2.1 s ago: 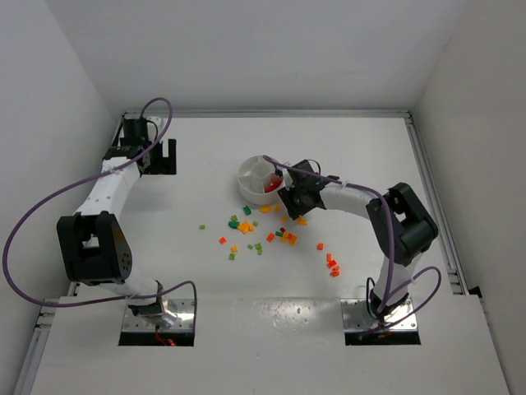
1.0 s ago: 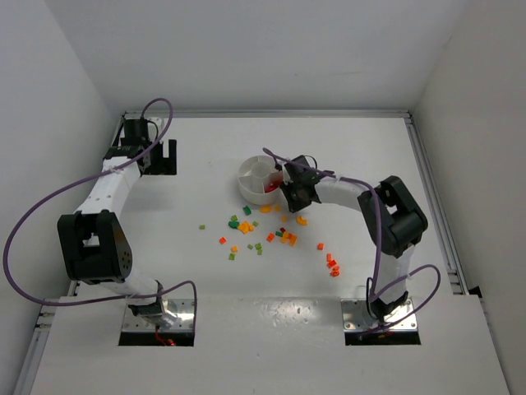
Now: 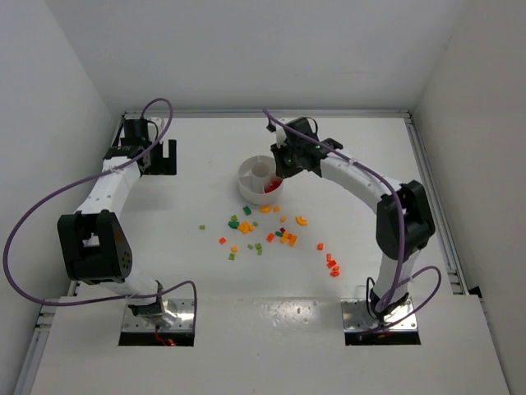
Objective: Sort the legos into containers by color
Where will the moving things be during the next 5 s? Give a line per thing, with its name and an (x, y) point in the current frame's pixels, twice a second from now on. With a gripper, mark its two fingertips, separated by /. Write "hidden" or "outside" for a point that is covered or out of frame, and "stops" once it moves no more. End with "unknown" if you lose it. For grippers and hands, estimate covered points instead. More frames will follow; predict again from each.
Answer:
robot's right gripper: (279, 172)/(282, 171) (274, 181)/(282, 177) (273, 181)/(281, 175) (268, 181)/(276, 176) (269, 180)/(274, 177) (280, 199)/(285, 194) (294, 224)/(297, 221) (287, 230)/(291, 226) (284, 234)/(288, 229) (280, 230)/(283, 227) (286, 232)/(287, 230)

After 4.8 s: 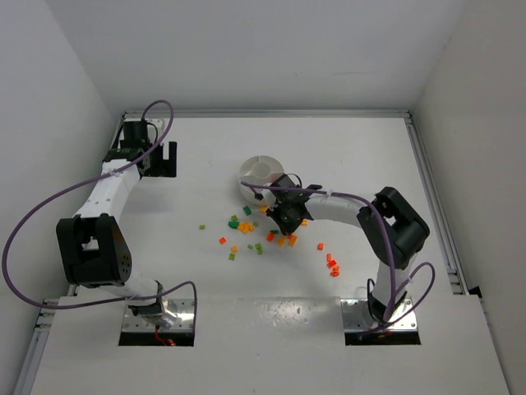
robot's left gripper: (144, 171)/(173, 172) (143, 169)/(172, 171) (143, 168)/(172, 170) (144, 171)/(172, 173) (155, 169)/(182, 176) (221, 196)/(235, 217) (312, 227)/(313, 252) (331, 227)/(339, 243) (321, 232)/(328, 244) (321, 239)/(327, 256) (318, 239)/(322, 254)
robot's right gripper: (284, 232)/(285, 230) (271, 194)/(272, 192) (279, 183)/(280, 181) (274, 177)/(277, 175) (273, 180)/(281, 174) (321, 193)/(343, 184) (347, 197)/(369, 195) (352, 190)/(372, 190) stops

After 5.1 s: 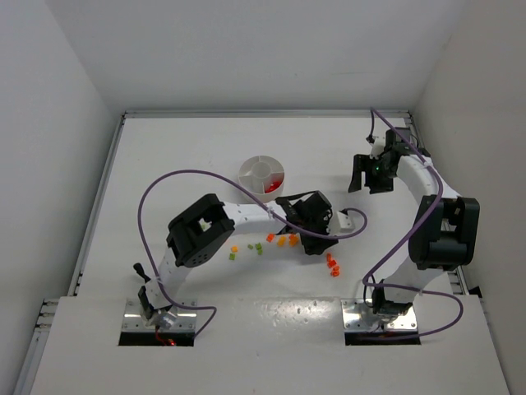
robot's left gripper: (318, 239)/(321, 253) (319, 239)/(321, 253) (323, 239)/(324, 251) (322, 244)/(323, 248) (284, 179)/(286, 182) (239, 179)/(242, 182) (244, 183)/(247, 185) (245, 180)/(253, 184) (273, 184)/(279, 193) (321, 247)/(318, 258) (339, 253)/(339, 262)
robot's right gripper: (350, 191)/(370, 192) (350, 190)/(370, 191) (351, 190)/(369, 191) (350, 192)/(368, 194) (350, 196)/(367, 197) stops

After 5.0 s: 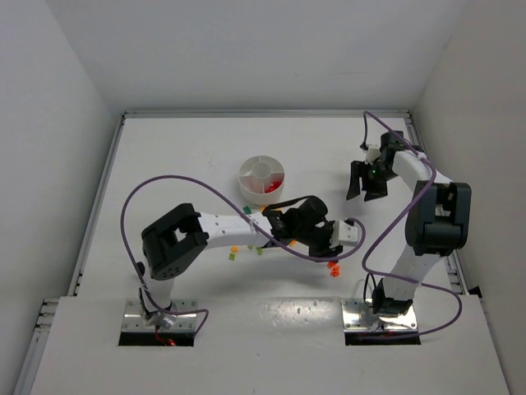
robot's left gripper: (339, 252)/(338, 261) (332, 259)/(329, 271) (332, 252)/(325, 267) (336, 253)/(328, 268) (336, 257)/(327, 271) (337, 262)/(330, 272) (334, 266)/(330, 272) (311, 240)/(309, 247) (264, 171)/(268, 178) (249, 185)/(254, 190) (251, 178)/(256, 183)

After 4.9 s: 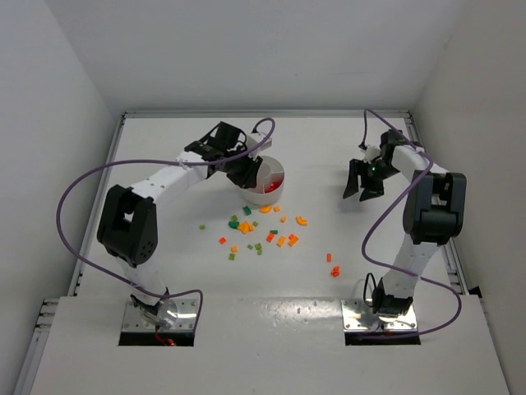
robot's left gripper: (251, 181)/(256, 185) (250, 179)/(257, 186) (266, 181)/(272, 190) (327, 250)/(324, 261) (337, 248)/(335, 260) (330, 251)/(329, 264) (330, 251)/(330, 262) (330, 251)/(330, 263) (332, 253)/(332, 260) (314, 247)/(314, 253) (276, 190)/(278, 196)

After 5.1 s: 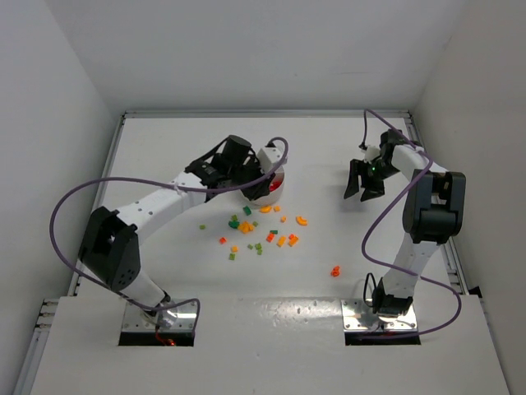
robot's left gripper: (266, 187)/(270, 193) (255, 178)/(259, 182) (256, 178)/(261, 183) (248, 175)/(260, 185) (249, 168)/(267, 185) (304, 217)/(317, 242) (331, 242)/(340, 269) (338, 255)/(344, 282) (330, 243)/(338, 270) (287, 199)/(303, 221) (307, 197)/(318, 224)
robot's right gripper: (345, 198)/(360, 200) (346, 197)/(360, 199) (346, 197)/(360, 199) (345, 197)/(360, 200) (346, 197)/(361, 200) (354, 196)/(374, 199) (367, 190)/(390, 194) (367, 189)/(390, 194) (367, 189)/(390, 194) (365, 189)/(388, 195) (363, 190)/(382, 195)

